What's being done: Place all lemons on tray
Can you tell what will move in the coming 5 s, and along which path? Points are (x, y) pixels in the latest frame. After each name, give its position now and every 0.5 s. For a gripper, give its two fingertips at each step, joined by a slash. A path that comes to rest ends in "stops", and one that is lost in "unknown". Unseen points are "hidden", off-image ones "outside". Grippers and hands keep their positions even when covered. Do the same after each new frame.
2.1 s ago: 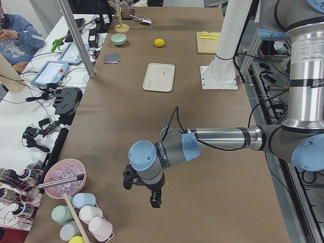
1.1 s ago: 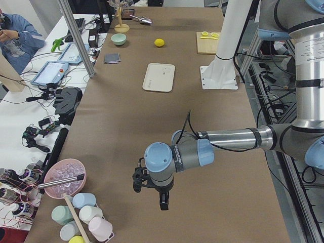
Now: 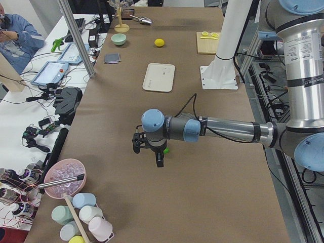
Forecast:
yellow lemon: (159, 43) (159, 43) (159, 43) (159, 43) (159, 43) (159, 43) (159, 42) (159, 42) (156, 42) (154, 44) (156, 55)
green lime: (164, 149) (164, 149) (164, 149) (164, 149) (164, 149) (164, 149) (154, 131) (143, 109) (138, 96) (135, 86) (140, 80)
robot's left gripper: (161, 166)/(160, 149) (160, 150)/(159, 136) (159, 153)/(160, 140) (162, 154)/(163, 141) (164, 155)/(165, 146) (167, 151)/(167, 143) (161, 141)/(161, 134) (144, 115)/(144, 109) (137, 101)/(137, 95) (136, 89)/(136, 84) (145, 78)/(145, 73)
robot's right gripper: (161, 6)/(162, 2) (159, 9)/(160, 4) (155, 20)/(157, 16) (158, 33)/(159, 29) (162, 40)/(162, 35) (163, 43)/(163, 38) (162, 45)/(162, 40) (161, 45)/(161, 41) (157, 40)/(158, 37) (156, 49)/(157, 46) (158, 66)/(159, 62)

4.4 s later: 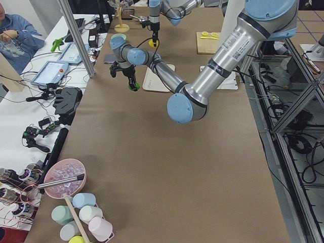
yellow lemon: (154, 43) (156, 53) (158, 63) (159, 68) stops
green lime: (134, 87) (139, 81) (144, 75) (148, 73) (152, 78) (152, 79) (153, 81) stops
robot's left gripper: (136, 91)/(136, 86) (144, 79)/(144, 74) (149, 76)/(149, 71) (151, 78)/(151, 73) (154, 82)/(153, 77) (154, 82)/(153, 75) (145, 90)/(144, 81) (133, 119)/(134, 108) (125, 153)/(128, 138) (142, 186)/(145, 168) (165, 196)/(167, 177)
robot's right gripper: (155, 47)/(156, 44) (158, 64)/(159, 61) (160, 69)/(161, 65) (156, 64)/(157, 59) (152, 43)/(154, 39) (152, 28)/(154, 24) (154, 13)/(154, 8) (155, 1)/outside outside stops

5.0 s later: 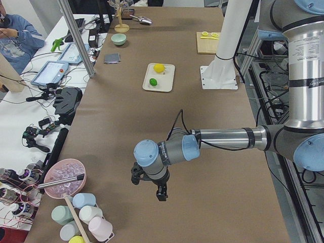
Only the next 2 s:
robot's left gripper: (165, 196)/(167, 177) (162, 191)/(163, 171) (160, 187)/(161, 168) (160, 189)/(162, 169) (161, 189)/(162, 170)

